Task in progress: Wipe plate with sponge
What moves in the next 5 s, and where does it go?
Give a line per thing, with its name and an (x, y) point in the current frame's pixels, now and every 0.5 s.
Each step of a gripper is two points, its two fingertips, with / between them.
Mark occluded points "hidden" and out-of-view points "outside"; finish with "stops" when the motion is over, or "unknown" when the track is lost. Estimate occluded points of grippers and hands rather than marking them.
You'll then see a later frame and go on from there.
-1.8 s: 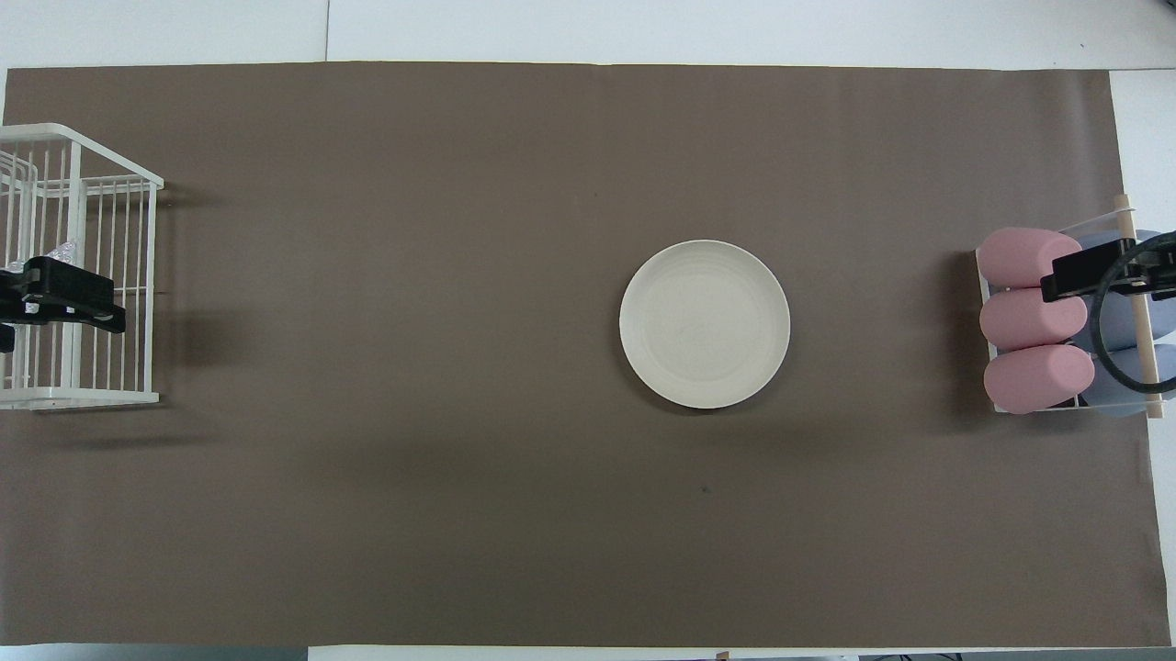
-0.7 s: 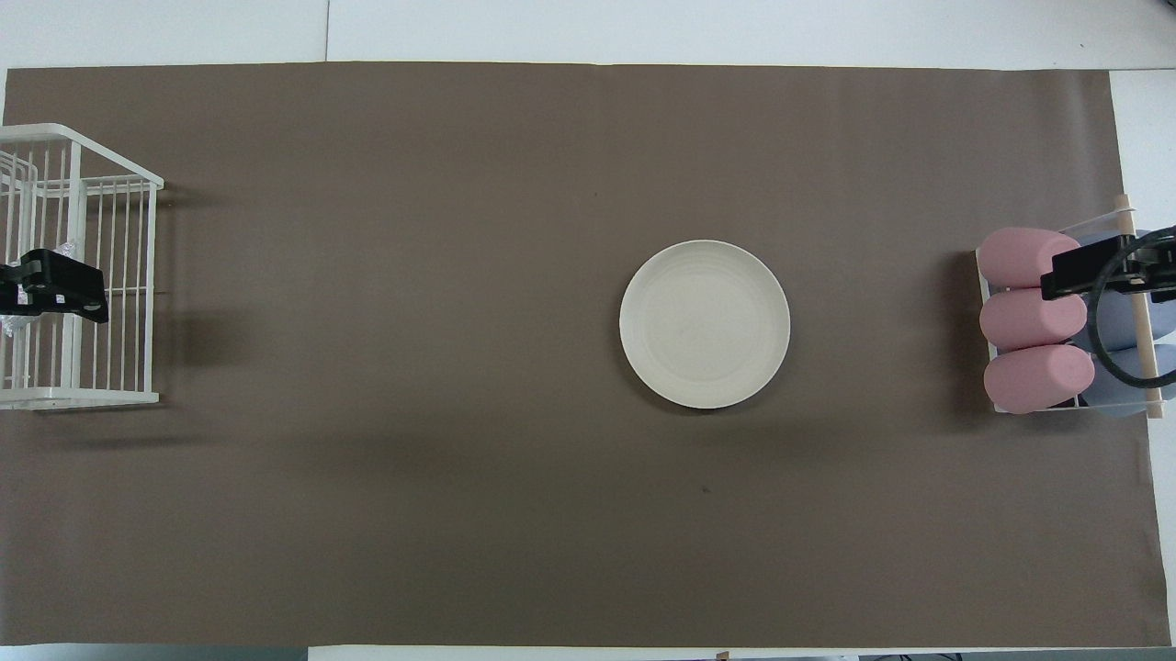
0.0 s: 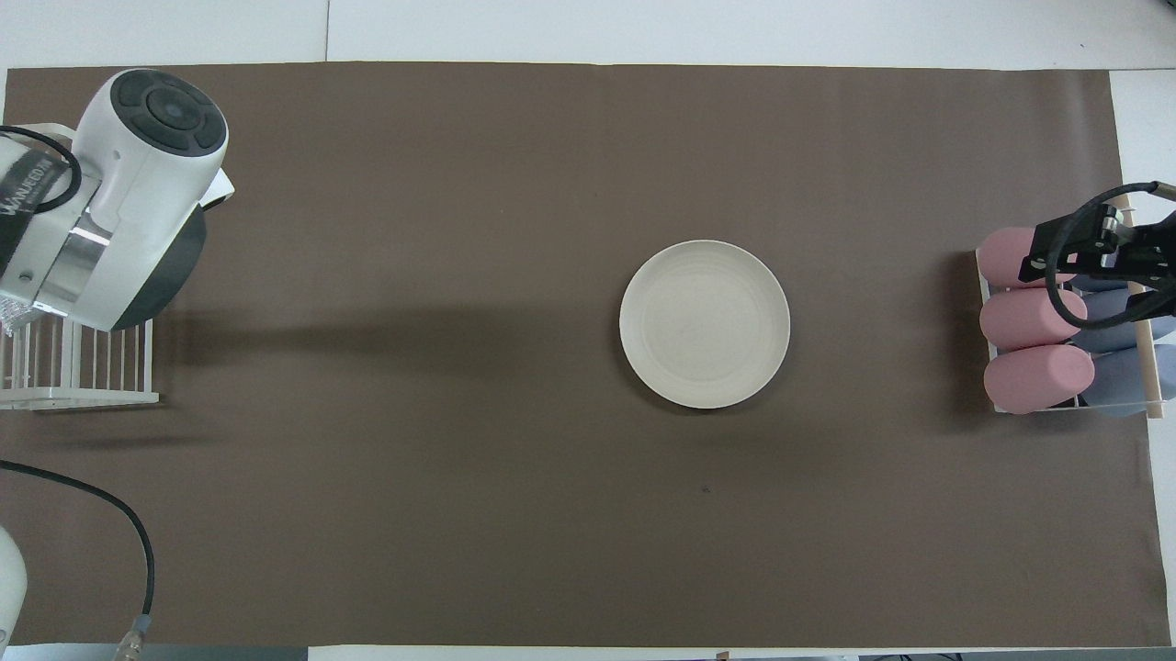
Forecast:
silver mesh sponge: (35, 292) (35, 292) (35, 292) (35, 294) (68, 301) (130, 312) (209, 312) (292, 306) (375, 338) (452, 424) (523, 500)
robot's left gripper: (131, 274)/(28, 252) (106, 260)/(12, 230) (96, 258)/(9, 230) (55, 256)/(43, 253) (53, 250)/(48, 249) (111, 268)/(106, 268) (159, 267)/(155, 269) (273, 262)/(271, 264) (355, 294)/(355, 297) (419, 365)/(419, 366) (504, 460)/(504, 459)
robot's right gripper: (1128, 305)/(1028, 269) (1083, 322)/(999, 256) (1022, 354)/(963, 262) (1001, 360)/(957, 261) (949, 363)/(919, 259) (909, 367)/(886, 260) (880, 377)/(856, 270) (849, 384)/(823, 276) (846, 384)/(819, 277) (817, 401)/(779, 295) (696, 481)/(665, 371)

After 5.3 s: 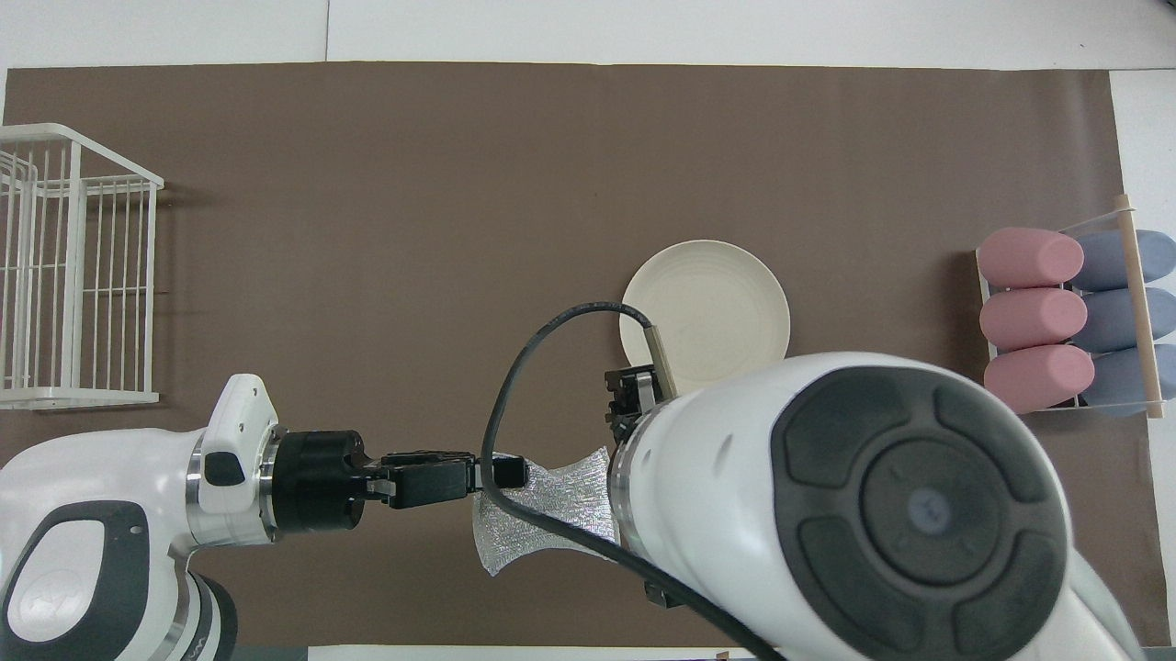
silver mesh sponge: (548, 510) (547, 510) (546, 510) (546, 510) (545, 511) (544, 519) (546, 522) (610, 426) (636, 364) (672, 349) (687, 348)
robot's left gripper: (522, 468)/(522, 467) (521, 467)/(520, 466) (521, 469)/(521, 468) (520, 469)/(520, 468) (521, 471)/(521, 470) (525, 480)/(525, 479) (516, 480)/(516, 473) (504, 481)/(501, 476) (465, 502)/(440, 495) (361, 510)/(319, 496) (308, 480)/(251, 467)
robot's right gripper: (642, 535)/(619, 421) (614, 598)/(594, 481) (579, 584)/(561, 472) (580, 582)/(564, 473) (567, 549)/(556, 482) (562, 517)/(558, 503) (564, 521)/(561, 509) (631, 418)/(628, 408) (647, 354)/(644, 347) (673, 348)/(670, 341) (710, 334)/(707, 328)

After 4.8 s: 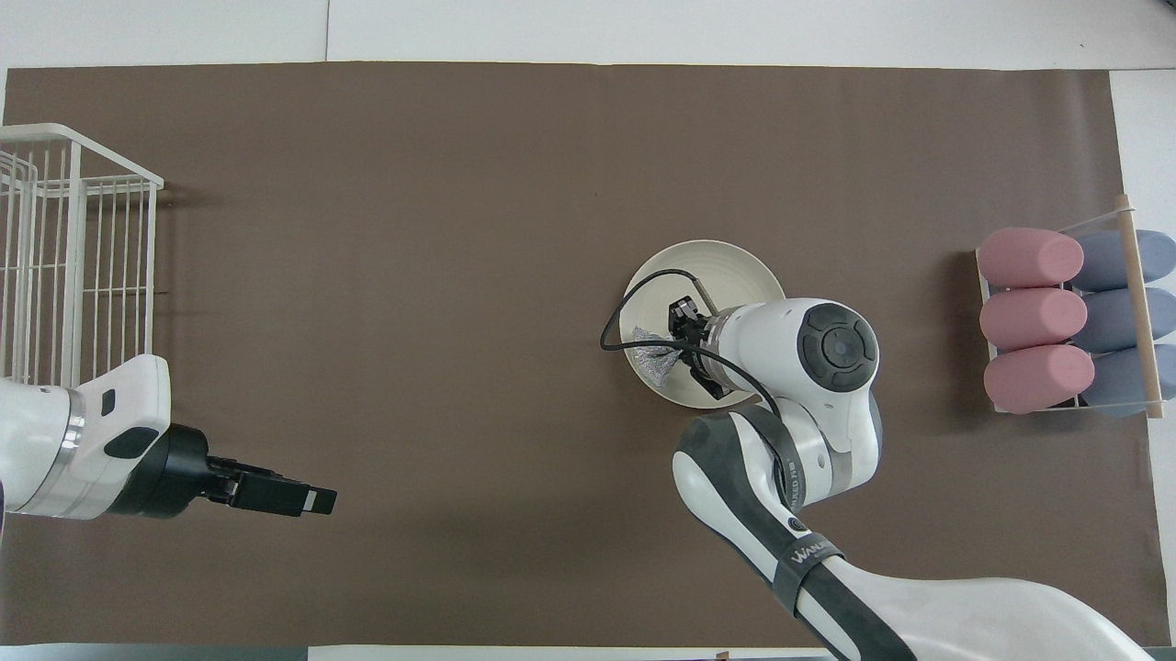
silver mesh sponge: (667, 356) (713, 338) (664, 355) (712, 332) (724, 329) (703, 334) (669, 344) (628, 341) (652, 368) (620, 397) (605, 404)
robot's left gripper: (327, 500)/(277, 484) (284, 467)/(219, 460) (275, 463)/(206, 459) (268, 459)/(200, 457) (259, 456)/(190, 457) (261, 456)/(192, 457) (260, 453)/(190, 456) (263, 450)/(194, 457) (342, 412)/(308, 436) (499, 365)/(481, 400) (580, 398)/(556, 426)
robot's right gripper: (679, 348)/(676, 342) (729, 327)/(726, 321) (674, 347)/(671, 341) (719, 324)/(716, 319) (736, 318)/(733, 312) (701, 333)/(697, 327) (678, 341)/(676, 335) (637, 339)/(634, 331) (674, 372)/(670, 362) (627, 408)/(625, 397) (626, 405)/(624, 394)

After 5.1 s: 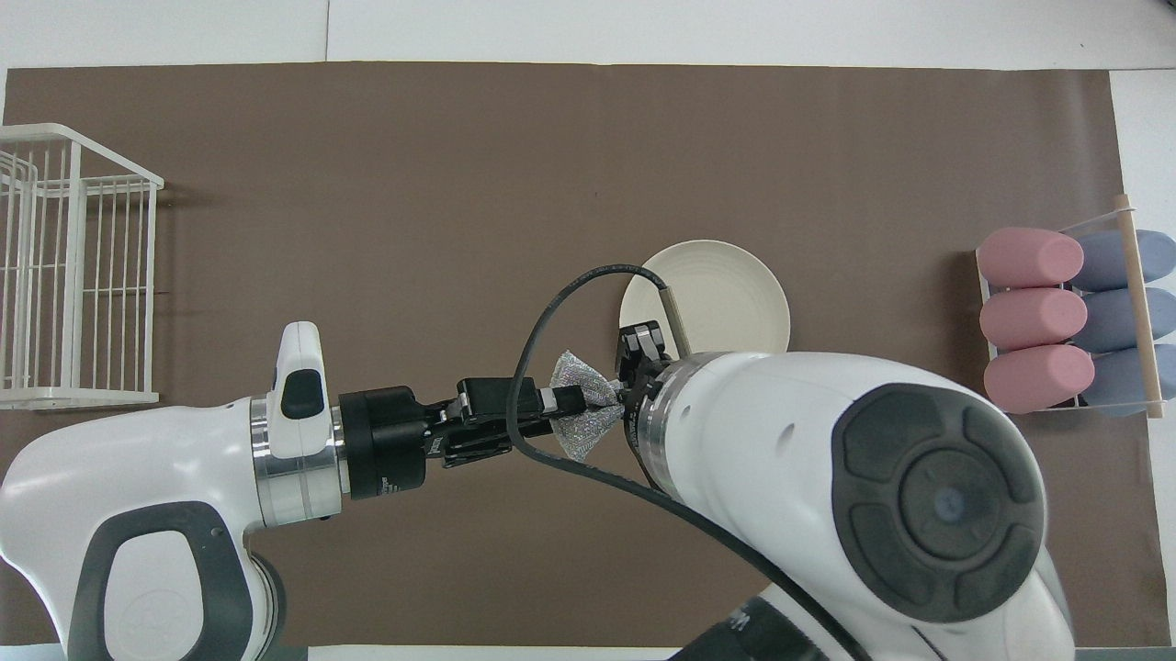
silver mesh sponge: (606, 404) (605, 403) (589, 398) (529, 401) (406, 429) (301, 435) hidden (96, 356) hidden (60, 272) (58, 274)
robot's left gripper: (580, 394)/(563, 415) (585, 404)/(582, 408) (580, 400)/(578, 404) (507, 397)/(504, 400) (390, 423)/(385, 425) (274, 412)/(267, 413) (171, 390)/(164, 390) (80, 317)/(73, 316) (29, 251)/(23, 250) (50, 257)/(43, 256) (76, 258)/(35, 252)
robot's right gripper: (626, 405)/(624, 394) (630, 408)/(625, 385) (721, 391)/(672, 305) (915, 313)/(831, 269) (1040, 281)/(949, 276) (1089, 268)/(995, 276) (1131, 293)/(1036, 290) (1124, 287)/(1028, 278) stops

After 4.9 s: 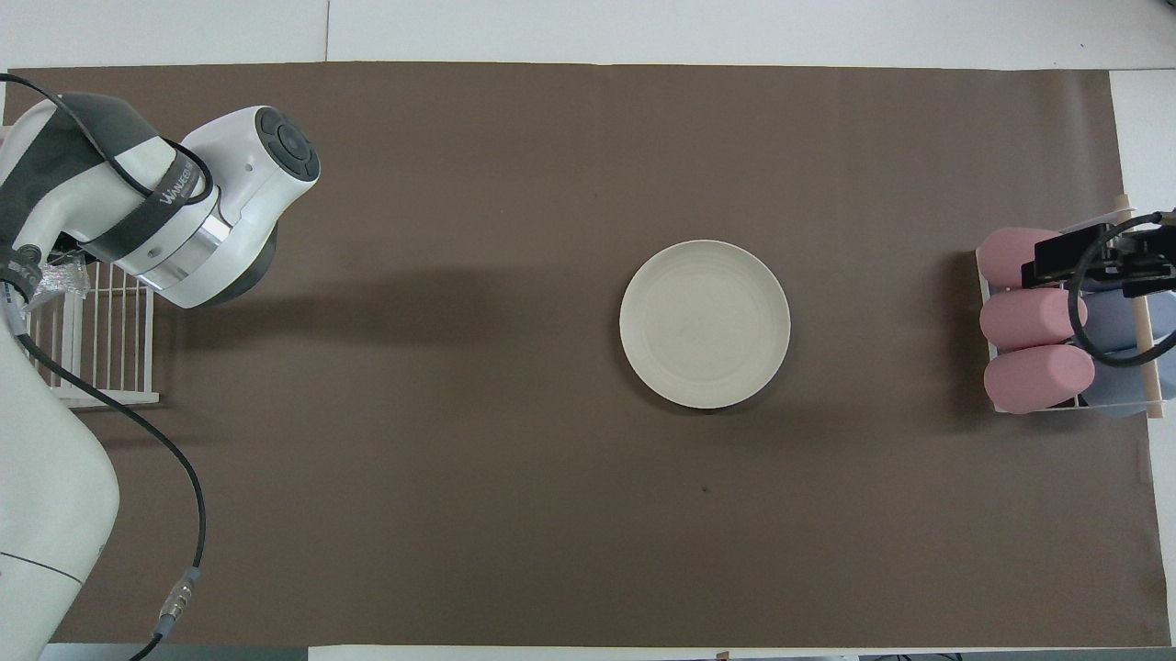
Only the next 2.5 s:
robot's left gripper: (64, 257)/(47, 255) (106, 258)/(13, 245) (127, 260)/(28, 256) (116, 271)/(13, 295) (138, 328)/(35, 351) (118, 328)/(12, 351)

